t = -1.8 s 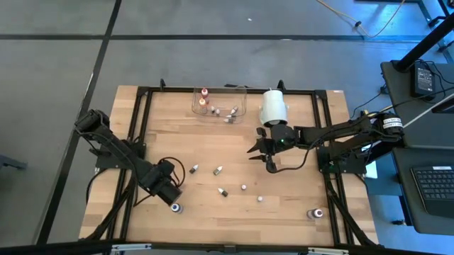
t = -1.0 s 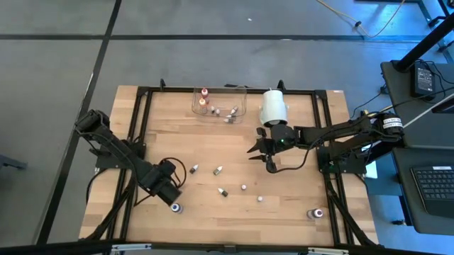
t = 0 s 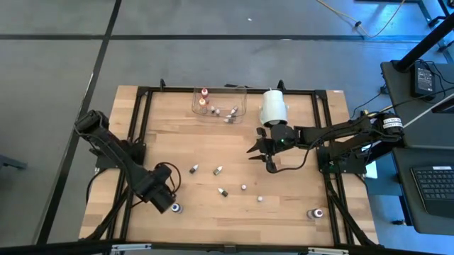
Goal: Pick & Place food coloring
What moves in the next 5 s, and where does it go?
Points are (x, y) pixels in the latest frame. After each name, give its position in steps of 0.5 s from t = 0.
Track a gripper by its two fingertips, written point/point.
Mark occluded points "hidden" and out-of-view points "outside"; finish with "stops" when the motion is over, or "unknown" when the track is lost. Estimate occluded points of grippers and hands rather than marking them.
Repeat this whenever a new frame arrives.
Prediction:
robot's left gripper: (154, 184)/(161, 189) (154, 183)/(160, 190) (156, 184)/(162, 189) (154, 184)/(159, 188) (168, 170)/(171, 174) (184, 138)/(187, 142) (201, 101)/(204, 105) (201, 100)/(204, 105) (198, 102)/(200, 106) (198, 106)/(201, 110) (198, 105)/(201, 111)

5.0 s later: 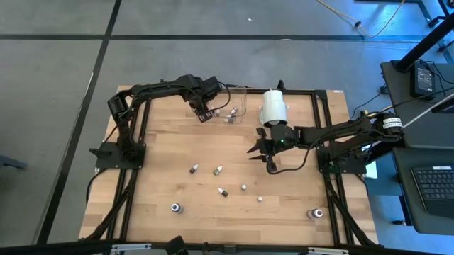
small white-capped dye bottle: (260, 199) (260, 199) (260, 199) (260, 199) (260, 199) (260, 199) (260, 198) (256, 193) (244, 157) (233, 116) hidden
robot's left gripper: (198, 105)/(201, 111) (197, 103)/(200, 109) (211, 114)/(213, 121) (212, 136)/(211, 144) (212, 135)/(211, 144) (212, 135)/(212, 144) (212, 135)/(212, 144) (212, 136)/(212, 145) (212, 136)/(212, 144) (212, 136)/(212, 144) (212, 129)/(212, 137)
robot's right gripper: (249, 159)/(247, 153) (249, 159)/(247, 153) (253, 171)/(250, 165) (255, 190)/(251, 180) (259, 201)/(255, 189) (259, 202)/(256, 192) (259, 201)/(257, 194) (258, 199)/(257, 196) (241, 162)/(241, 160) (231, 106)/(232, 103) (231, 104)/(232, 102)

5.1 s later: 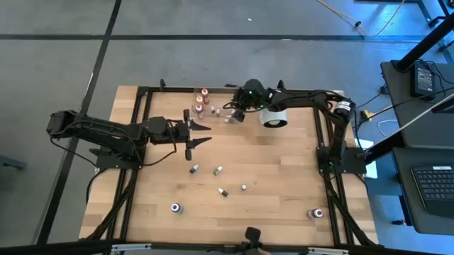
robot's left gripper: (212, 129)/(212, 137) (212, 129)/(212, 137) (212, 129)/(212, 137) (212, 129)/(212, 137) (210, 142)/(209, 151) (199, 154)/(201, 160) (194, 164)/(198, 169) (192, 167)/(195, 173) (192, 168)/(195, 172) (196, 165)/(198, 168) (227, 116)/(229, 119)
robot's right gripper: (231, 104)/(232, 101) (231, 104)/(232, 101) (233, 130)/(232, 126) (251, 155)/(250, 150) stops

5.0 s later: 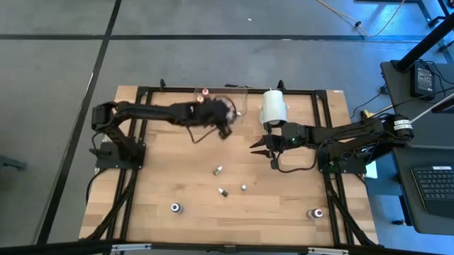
small white-capped dye bottle: (243, 188) (243, 188) (243, 188) (243, 188) (243, 188) (243, 188) (243, 188) (243, 187) (238, 154) (239, 116) hidden
robot's left gripper: (227, 116)/(229, 119) (233, 102)/(235, 105) (233, 106)/(236, 109) (234, 108)/(237, 111) (242, 109)/(245, 114) (240, 125)/(241, 132) (233, 134)/(233, 142) (233, 135)/(233, 142) (232, 135)/(232, 142) (229, 132)/(229, 138) (228, 130)/(229, 137)
robot's right gripper: (251, 152)/(250, 148) (251, 152)/(250, 148) (251, 153)/(250, 148) (253, 160)/(252, 155) (253, 164)/(251, 158) (249, 180)/(244, 170) (244, 191)/(240, 182) (243, 191)/(241, 186) (237, 171)/(236, 168) (234, 112)/(235, 109) (240, 101)/(241, 99)

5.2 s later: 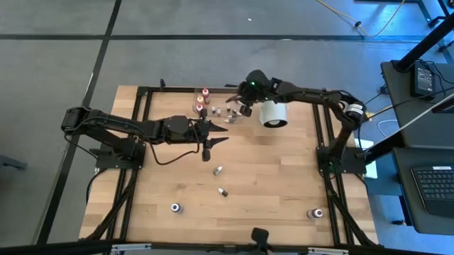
small green dye bottle: (218, 171) (218, 171) (218, 171) (218, 171) (218, 171) (218, 171) (218, 171) (218, 170) (219, 161) hidden hidden
robot's left gripper: (228, 130)/(229, 137) (228, 131)/(229, 138) (228, 131)/(229, 138) (228, 131)/(229, 138) (228, 131)/(229, 138) (223, 132)/(223, 139) (216, 140)/(216, 147) stops
robot's right gripper: (238, 99)/(239, 97) (235, 104)/(236, 101) (235, 105)/(236, 102) (235, 105)/(237, 102) (235, 105)/(238, 99) (222, 135)/(221, 128) (218, 171)/(215, 164) (218, 176)/(215, 170) (219, 167)/(217, 164) (227, 111)/(227, 107) (233, 105)/(234, 101)

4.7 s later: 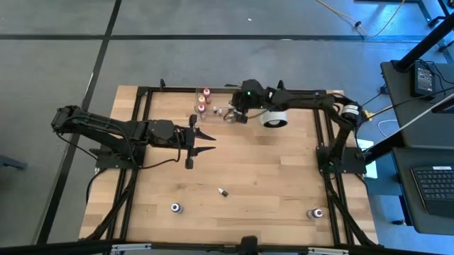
robot's left gripper: (216, 140)/(216, 147) (216, 139)/(216, 146) (216, 139)/(216, 145) (216, 139)/(216, 145) (216, 141)/(216, 147) (217, 143)/(216, 150) (216, 158)/(210, 170) (198, 184)/(193, 195) (191, 192)/(188, 203) (188, 200)/(185, 212) (185, 202)/(182, 214)
robot's right gripper: (231, 106)/(232, 102) (234, 105)/(235, 101) (234, 109)/(235, 105) (234, 105)/(236, 98) (239, 153)/(237, 145) (241, 159)/(239, 151) (241, 159)/(239, 151) (241, 153)/(240, 145) stops

